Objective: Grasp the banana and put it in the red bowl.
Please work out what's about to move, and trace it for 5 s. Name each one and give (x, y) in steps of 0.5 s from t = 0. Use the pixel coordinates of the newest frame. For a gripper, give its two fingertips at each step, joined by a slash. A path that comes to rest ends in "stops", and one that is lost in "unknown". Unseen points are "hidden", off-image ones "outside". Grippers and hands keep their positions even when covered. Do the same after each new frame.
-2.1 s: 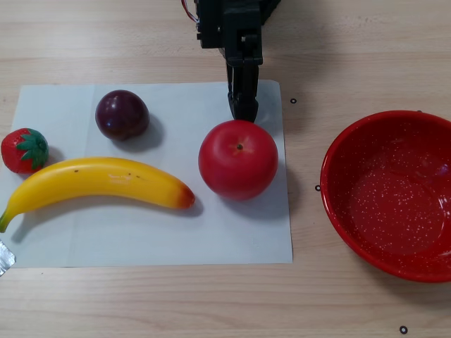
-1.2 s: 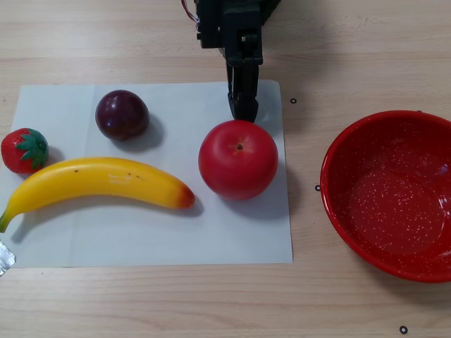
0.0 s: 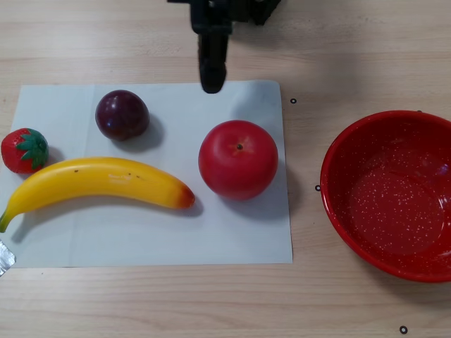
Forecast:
yellow banana: (97, 182) (97, 182) (97, 182) (97, 182) (97, 182) (97, 182) (97, 182) (97, 182) (97, 183) (97, 182) (106, 178)
dark purple plum: (122, 115) (122, 115) (122, 115) (122, 115) (122, 115) (123, 114) (128, 107) (135, 99) stops
black robot gripper: (211, 91)/(213, 87) (178, 102)/(180, 97) (132, 122)/(137, 117) (105, 148)/(116, 132) (90, 169)/(107, 130) (78, 187)/(97, 139) (82, 201)/(101, 143) (91, 215)/(109, 144) (88, 217)/(107, 152) (86, 211)/(104, 155) (95, 206)/(114, 152)

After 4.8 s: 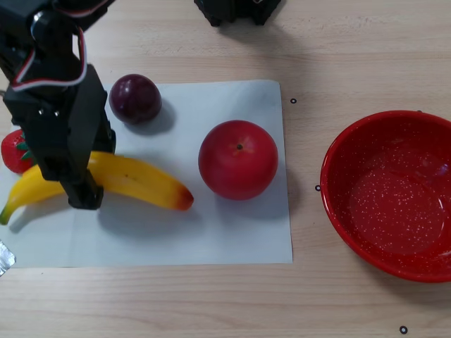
yellow banana: (97, 177) (118, 179) (123, 124) (207, 90) (313, 79) (416, 115) (420, 153) (422, 173) (423, 185) stops
black robot gripper: (85, 205)/(105, 152) (110, 207)/(128, 153) (118, 152)/(138, 102) (206, 116)/(209, 76) (318, 101)/(294, 66) (436, 134)/(377, 102) (434, 163)/(381, 134) (406, 139)/(373, 122) (356, 104)/(340, 95) (281, 72)/(275, 67) (243, 84)/(242, 79)

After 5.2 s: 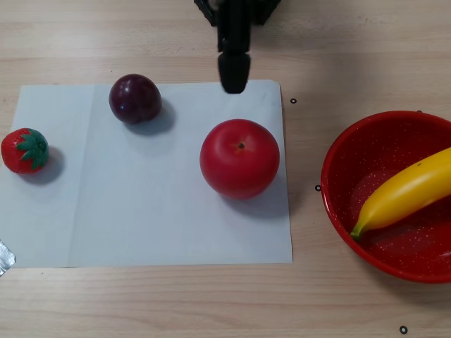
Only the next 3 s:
red tomato: (240, 158) (240, 168) (240, 180) (242, 170) stops
black robot gripper: (234, 92)/(234, 87) (233, 126)/(233, 122) (235, 139)/(235, 134) (236, 129)/(236, 125) stops

